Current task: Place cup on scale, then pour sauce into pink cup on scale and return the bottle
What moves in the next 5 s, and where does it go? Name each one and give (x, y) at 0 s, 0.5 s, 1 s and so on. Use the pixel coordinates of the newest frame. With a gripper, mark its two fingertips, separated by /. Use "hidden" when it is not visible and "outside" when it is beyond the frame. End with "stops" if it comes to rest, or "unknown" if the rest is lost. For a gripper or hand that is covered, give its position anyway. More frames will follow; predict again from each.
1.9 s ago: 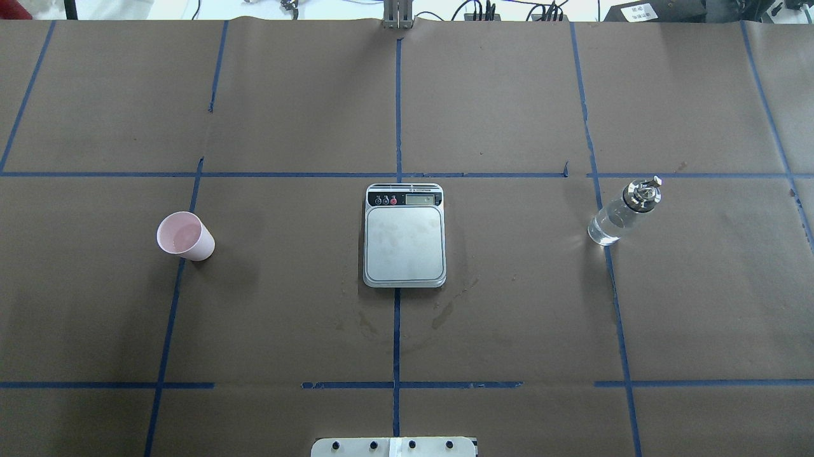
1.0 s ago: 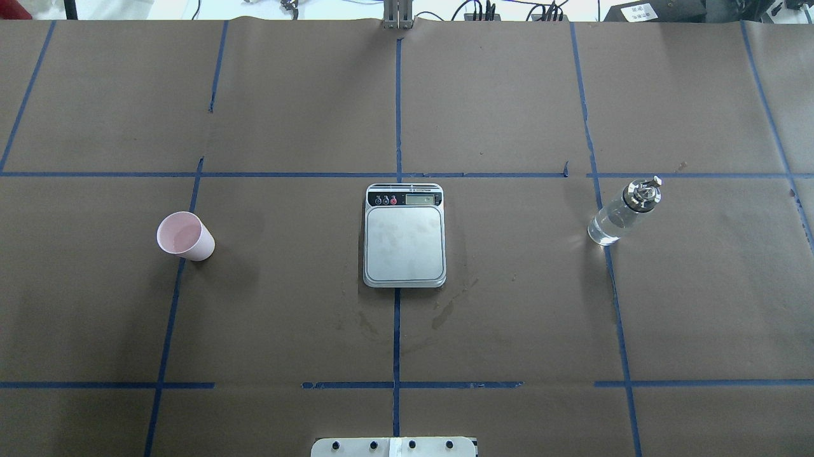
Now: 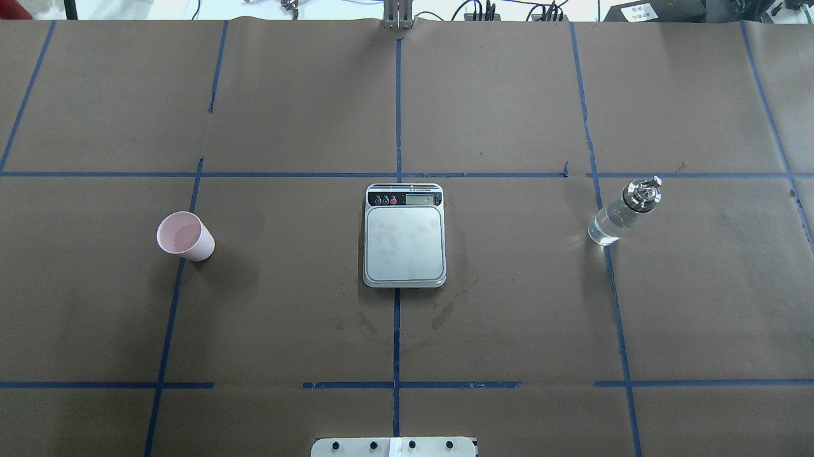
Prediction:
pink cup: (186, 236) (186, 236) (186, 236) (186, 236) (186, 236) (186, 236) (186, 236) (200, 225) (252, 178) (356, 191) (385, 209)
robot's left gripper: outside outside (68, 202)/(115, 205) (108, 214)/(155, 218) (126, 220)/(171, 226) (137, 225)/(179, 231) (152, 233)/(186, 239) (179, 229)/(180, 229) (232, 186)/(234, 186) (351, 198)/(353, 198) (385, 223)/(387, 223)

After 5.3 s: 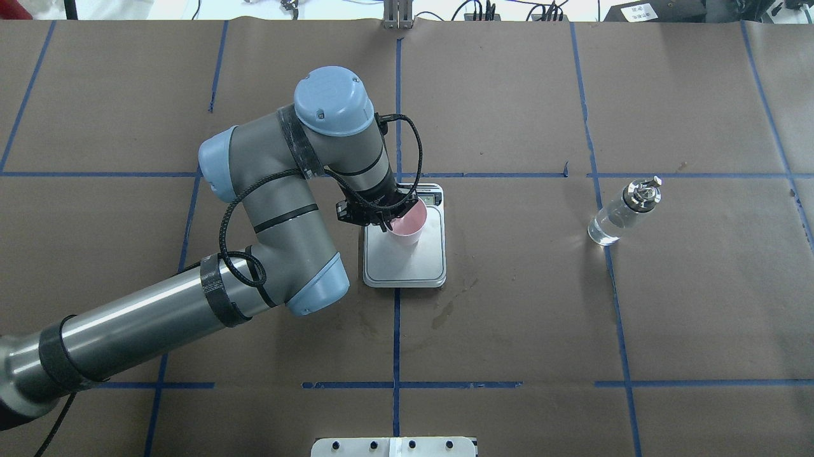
robot's left gripper: (385, 228)/(388, 227) (379, 233)/(396, 229) (380, 229)/(401, 225) (350, 195)/(376, 190) (280, 172)/(306, 168) (252, 164)/(279, 161) (190, 152)/(218, 154) (127, 142)/(159, 150) (124, 141)/(156, 149) stops
robot's right gripper: outside outside outside (809, 218)/outside (712, 218)/(748, 217) (647, 245)/(686, 242) (625, 252)/(668, 246) (616, 247)/(663, 242) (611, 247)/(658, 243) (597, 236)/(643, 234) (588, 230)/(634, 229)

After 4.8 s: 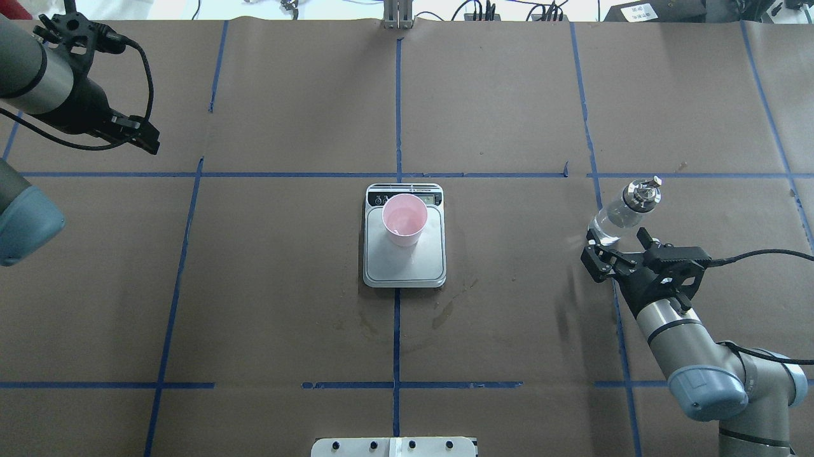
clear glass bottle with metal spout: (623, 213) (623, 213) (623, 213) (623, 213) (623, 213) (623, 211) (624, 203) (601, 183) (559, 161) (524, 171) (495, 171)
robot's left gripper: (121, 139)/(156, 148) (111, 136)/(160, 148) (109, 134)/(161, 148) (109, 134)/(161, 147) (109, 133)/(161, 147) (109, 132)/(161, 146) (104, 133)/(158, 147) (90, 125)/(143, 142) (7, 97)/(61, 122) outside/(44, 120) outside/(43, 122)
robot's right gripper: (591, 231)/(638, 230) (589, 230)/(635, 229) (592, 225)/(638, 225) (596, 215)/(643, 215) (596, 211)/(642, 211) (594, 210)/(639, 211) (599, 204)/(632, 205) (576, 178)/(612, 175) (529, 172)/(566, 162) (497, 174)/(529, 158) (491, 182)/(516, 162)

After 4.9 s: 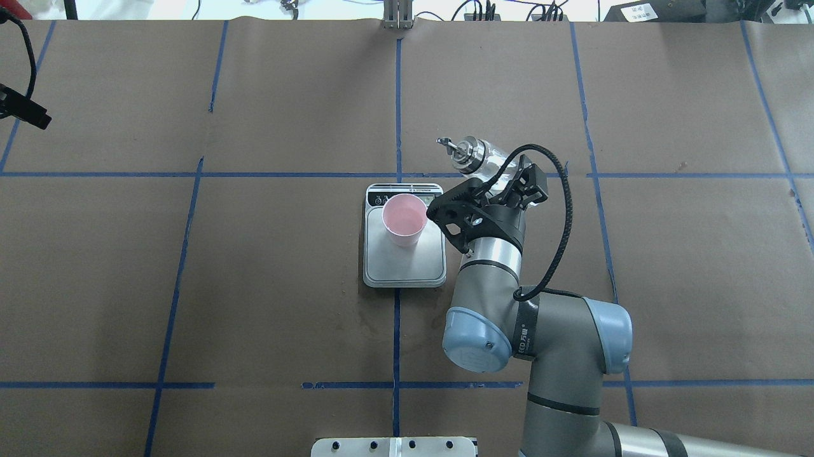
clear glass bottle with metal spout: (496, 170) (492, 177) (488, 183) (485, 187) (488, 182) (492, 179) (493, 179) (491, 176) (488, 190) (482, 198) (521, 197)
robot's right gripper: (492, 180)/(518, 161) (488, 189)/(508, 169) (493, 188)/(506, 166) (496, 188)/(503, 164) (502, 182)/(503, 157) (509, 179)/(506, 154) (510, 178)/(506, 153) (507, 174)/(508, 149) (490, 189)/(515, 172) (475, 195)/(512, 190) (514, 194)/(552, 199)

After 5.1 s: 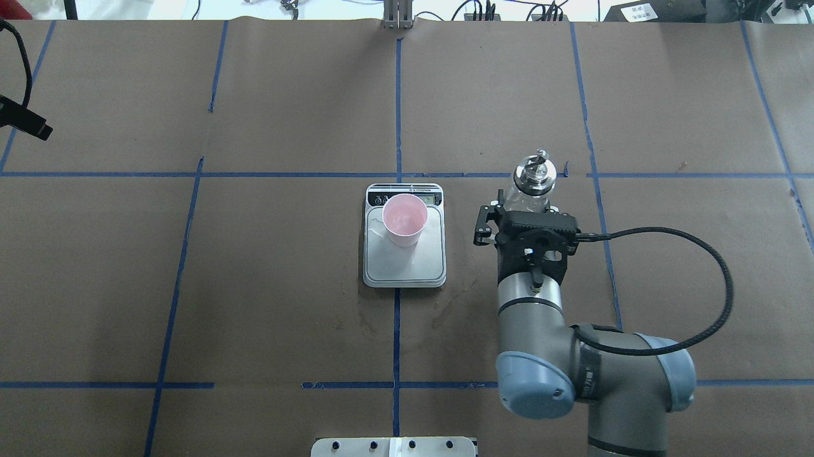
clear glass bottle with metal spout: (527, 197) (570, 209) (597, 218) (597, 220) (599, 221) (604, 222) (608, 223) (610, 225) stops
robot's right gripper: (521, 195)/(559, 200) (562, 207)/(598, 213) (566, 213)/(599, 220) (569, 212)/(602, 219) (573, 212)/(606, 219) (579, 213)/(612, 220) (583, 216)/(617, 222) (585, 217)/(618, 224) (583, 221)/(624, 229) (583, 222)/(631, 231) (582, 230)/(629, 239)

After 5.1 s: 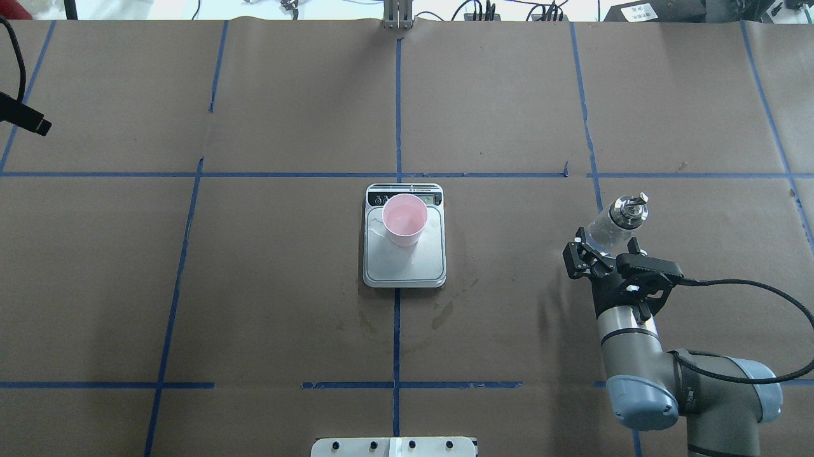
robot's left gripper: outside/(44, 128) outside/(42, 128) outside/(40, 133) outside/(40, 134) outside/(36, 140) outside outside outside outside stops
robot's right gripper: (582, 231)/(630, 240) (591, 254)/(640, 261) (632, 280)/(682, 285) (662, 289)/(710, 292) (681, 266)/(731, 267) (720, 220)/(770, 220) (789, 176)/outside outside outside outside outside

